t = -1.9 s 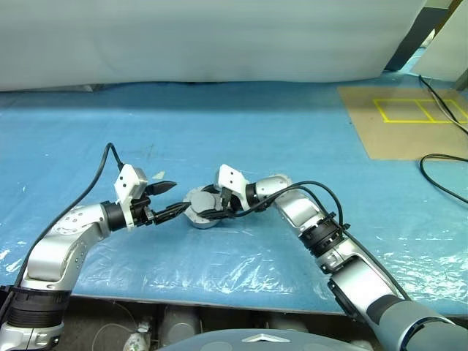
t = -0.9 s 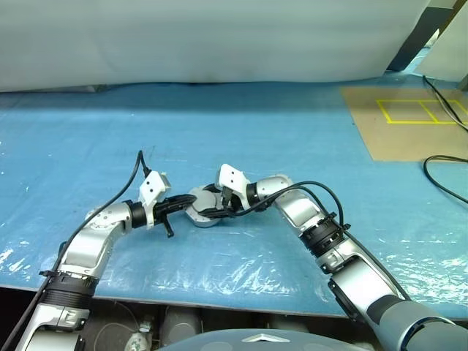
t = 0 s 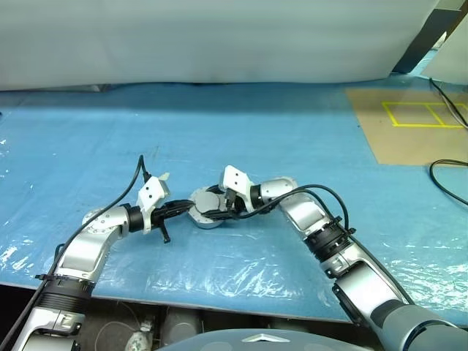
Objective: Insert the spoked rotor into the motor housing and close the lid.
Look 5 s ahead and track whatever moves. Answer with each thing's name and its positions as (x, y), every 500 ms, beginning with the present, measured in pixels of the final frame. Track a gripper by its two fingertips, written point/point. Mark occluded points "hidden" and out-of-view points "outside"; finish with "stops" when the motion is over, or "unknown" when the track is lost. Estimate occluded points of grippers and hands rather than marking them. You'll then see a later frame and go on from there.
round grey lid: (208, 205) (210, 203) (209, 204) (209, 203) (209, 203) (206, 204) (203, 193) (199, 173) stops
grey cylindrical motor housing: (208, 210) (210, 209) (210, 210) (210, 209) (209, 208) (206, 208) (203, 199) (200, 180) (199, 173) stops
left gripper: (195, 203)/(191, 203) (197, 200)/(192, 202) (195, 198)/(191, 201) (194, 199)/(191, 201) (194, 198)/(191, 200) (189, 183)/(185, 187) (171, 161)/(167, 167) (161, 157)/(160, 169) (171, 162)/(175, 178) (191, 162)/(191, 180) (206, 162)/(202, 178)
right gripper: (201, 214)/(206, 190) (208, 203)/(218, 180) (217, 199)/(226, 189) (222, 208)/(227, 208) (223, 202)/(228, 205) (221, 200)/(226, 205) (219, 190)/(224, 196) (218, 172)/(222, 180) (217, 165)/(222, 174) stops

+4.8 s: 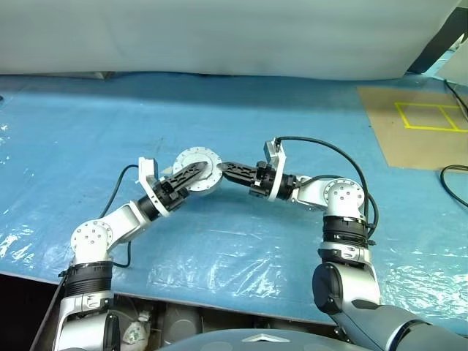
round grey lid: (198, 168) (199, 172) (185, 171) (154, 165) (125, 162) (127, 161) (116, 165) stops
grey cylindrical motor housing: (199, 173) (200, 177) (186, 174) (155, 169) (127, 166) (129, 165) (118, 170) stops
left gripper: (208, 162)/(203, 178) (204, 162)/(201, 177) (188, 159)/(185, 172) (158, 152)/(157, 165) (129, 148)/(131, 161) (81, 143)/(84, 155) (214, 153)/(194, 145) (218, 159)/(198, 149) (219, 159)/(198, 149) (211, 146)/(190, 139) (204, 143)/(182, 137)
right gripper: (216, 165)/(222, 174) (217, 168)/(222, 176) (216, 166)/(223, 176) (215, 165)/(220, 174) (213, 165)/(216, 173) (213, 165)/(217, 173) (248, 146)/(263, 144) (267, 151)/(284, 146) (269, 143)/(287, 142) (276, 149)/(293, 144) (270, 149)/(289, 143)

